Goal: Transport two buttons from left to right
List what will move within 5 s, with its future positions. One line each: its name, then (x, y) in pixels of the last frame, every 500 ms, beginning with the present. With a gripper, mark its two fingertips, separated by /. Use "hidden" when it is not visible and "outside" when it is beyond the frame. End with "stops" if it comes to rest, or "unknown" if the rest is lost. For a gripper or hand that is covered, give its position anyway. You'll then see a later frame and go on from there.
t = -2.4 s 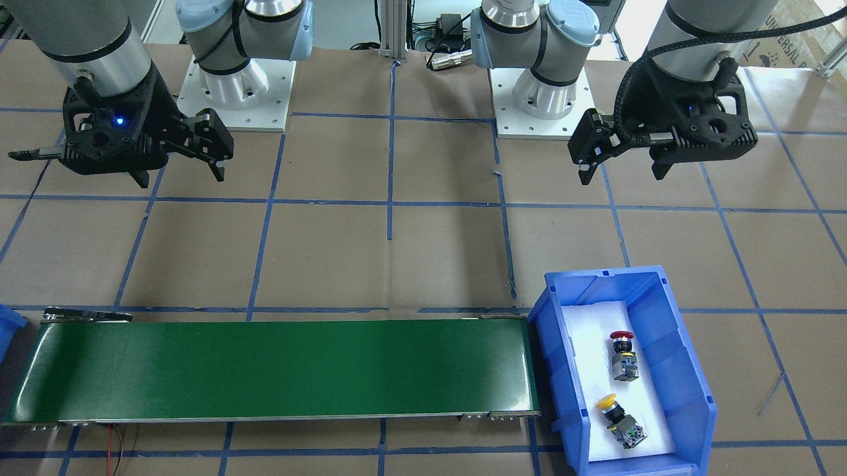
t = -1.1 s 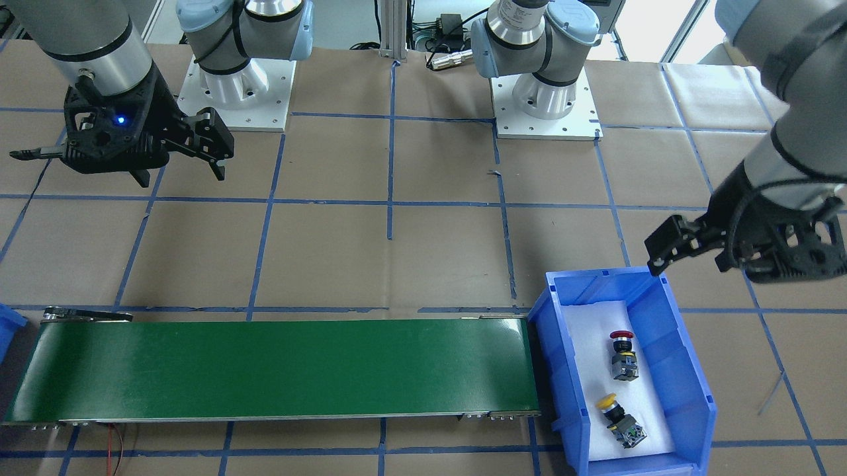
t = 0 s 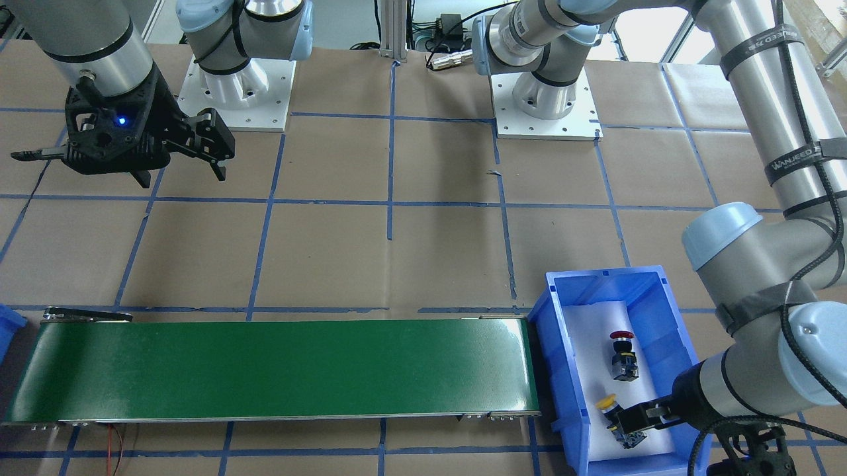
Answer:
yellow push button: (622, 422) (622, 422) (622, 422) (623, 419) (626, 411) (628, 404) (575, 390) (514, 375) (455, 361) hidden hidden
robot's left gripper: (681, 413)/(627, 425) (672, 423)/(619, 435) (664, 429)/(613, 441) (652, 428)/(603, 439) (638, 425)/(608, 432) (642, 417)/(619, 422) (663, 373)/(638, 379) (566, 334)/(538, 341) (469, 353)/(443, 360) (453, 365)/(429, 373) (446, 373)/(422, 380)

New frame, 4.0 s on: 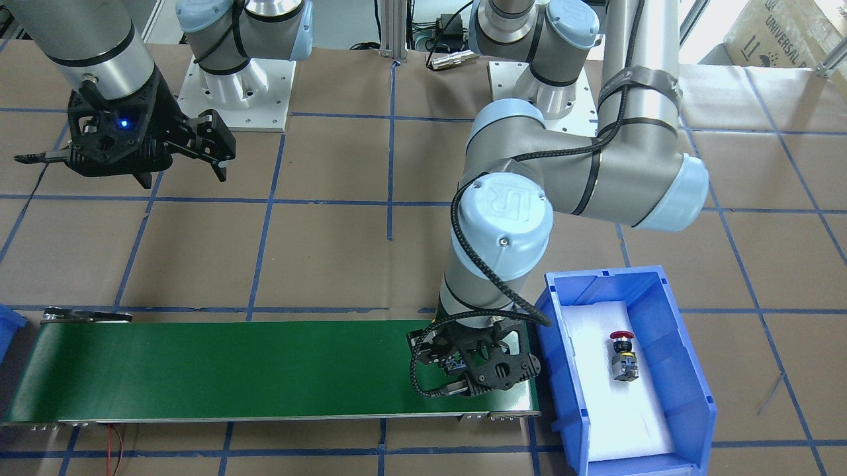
yellow push button: (455, 361) hidden hidden hidden hidden (413, 372) (405, 372) (397, 372) (388, 372) (380, 372) (371, 372)
robot's left gripper: (470, 352)/(444, 360) (453, 365)/(429, 372) (446, 373)/(422, 380) (459, 370)/(413, 384) (509, 372)/(450, 387) (609, 359)/(545, 367) (661, 347)/(596, 348) (681, 344)/(622, 345) (667, 351)/(617, 351) (650, 352)/(611, 351) (647, 354)/(608, 352)
robot's right gripper: (222, 179)/(154, 185) (223, 179)/(154, 185) (223, 179)/(154, 185) (223, 179)/(154, 185) (223, 179)/(154, 185) (223, 179)/(154, 185) (223, 179)/(154, 185) (223, 179)/(154, 185) (223, 179)/(155, 186) (226, 178)/(158, 184) (228, 202)/(161, 208)

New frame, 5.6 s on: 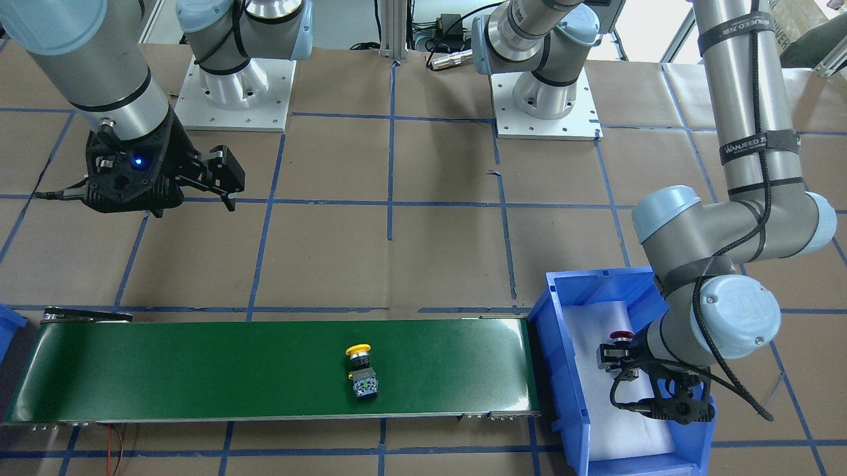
yellow push button: (361, 372) (353, 372) (345, 372) (337, 372) (330, 373) hidden hidden hidden hidden hidden hidden
robot's left gripper: (645, 367)/(608, 366) (643, 369)/(606, 368) (638, 369)/(603, 368) (630, 367)/(611, 368) (642, 360)/(622, 361) (660, 336)/(639, 337) (629, 307)/(607, 309) (565, 314)/(543, 317) (514, 353)/(493, 355) (501, 373)/(479, 375) (517, 373)/(467, 379)
robot's right gripper: (232, 208)/(166, 214) (251, 207)/(186, 213) (282, 240)/(219, 243) (308, 290)/(246, 290) (317, 347)/(256, 342) (336, 384)/(277, 380) (348, 397)/(291, 396) (330, 398)/(302, 402) (303, 401)/(303, 401) (313, 393)/(280, 400) (321, 365)/(265, 389)

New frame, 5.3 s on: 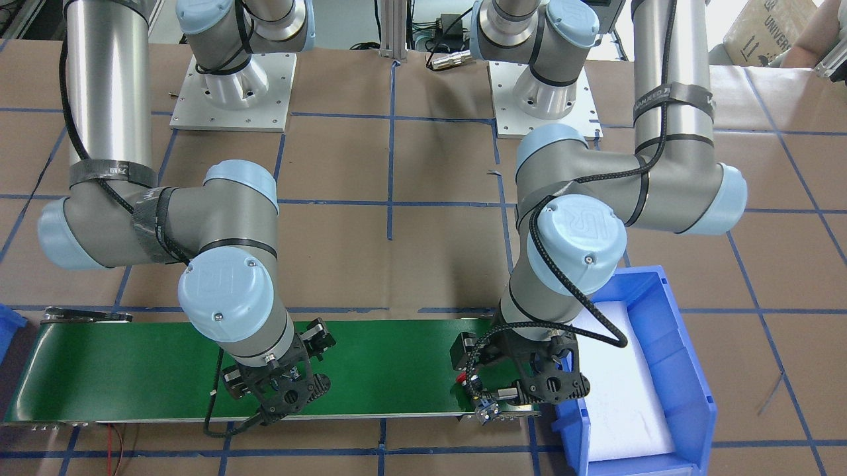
red push button: (478, 397) (470, 397) (463, 397) (455, 397) (447, 397) (439, 397) (432, 397) (425, 397) (418, 397) (410, 397) (402, 397)
robot's left gripper: (530, 363)/(471, 370) (578, 308)/(514, 317) (615, 238)/(549, 244) (634, 188)/(568, 196) (661, 185)/(595, 192) stops
robot's right gripper: (317, 357)/(265, 386) (302, 358)/(253, 389) (289, 366)/(261, 384) (257, 371)/(234, 386) (114, 374)/(82, 386) outside outside outside outside outside outside

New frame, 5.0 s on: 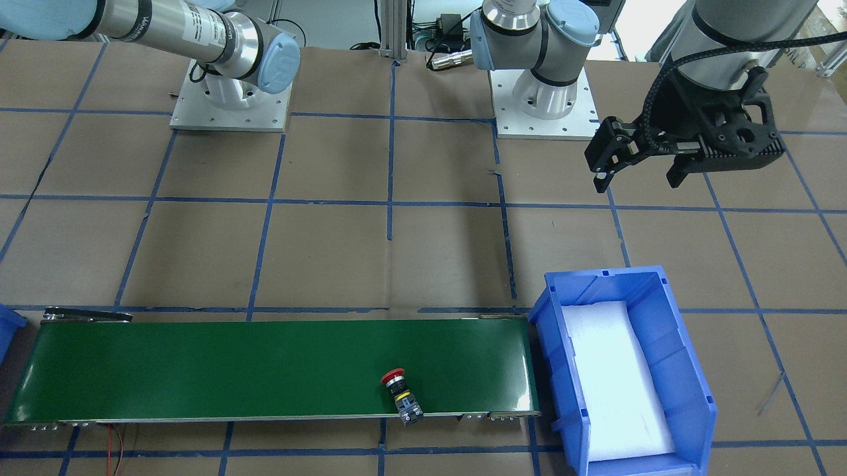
red push button: (402, 397) (395, 397) (388, 397) (380, 397) (372, 397) (364, 397) (357, 398) (349, 398) (341, 398) (333, 398) (325, 398)
robot's right gripper: outside outside outside outside outside outside outside outside (47, 359)/outside (160, 353)/(93, 393) (250, 358)/(186, 397)

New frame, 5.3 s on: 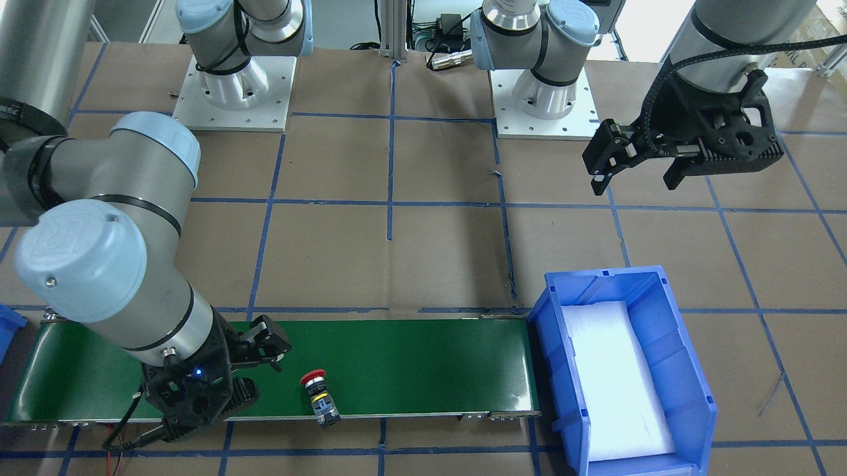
red push button: (320, 398) (311, 399) (304, 400) (300, 401) hidden hidden hidden hidden hidden hidden hidden
robot's left gripper: (663, 186)/(597, 191) (662, 187)/(596, 192) (662, 190)/(596, 195) (665, 188)/(598, 193) (662, 181)/(596, 186) (655, 169)/(590, 174) stops
robot's right gripper: (277, 367)/(212, 402) (289, 389)/(225, 418) (301, 397)/(239, 420) (326, 404)/(267, 428) (319, 410)/(276, 429) (284, 422)/(263, 433) (180, 425)/(156, 437) (29, 402)/(0, 414) outside outside outside

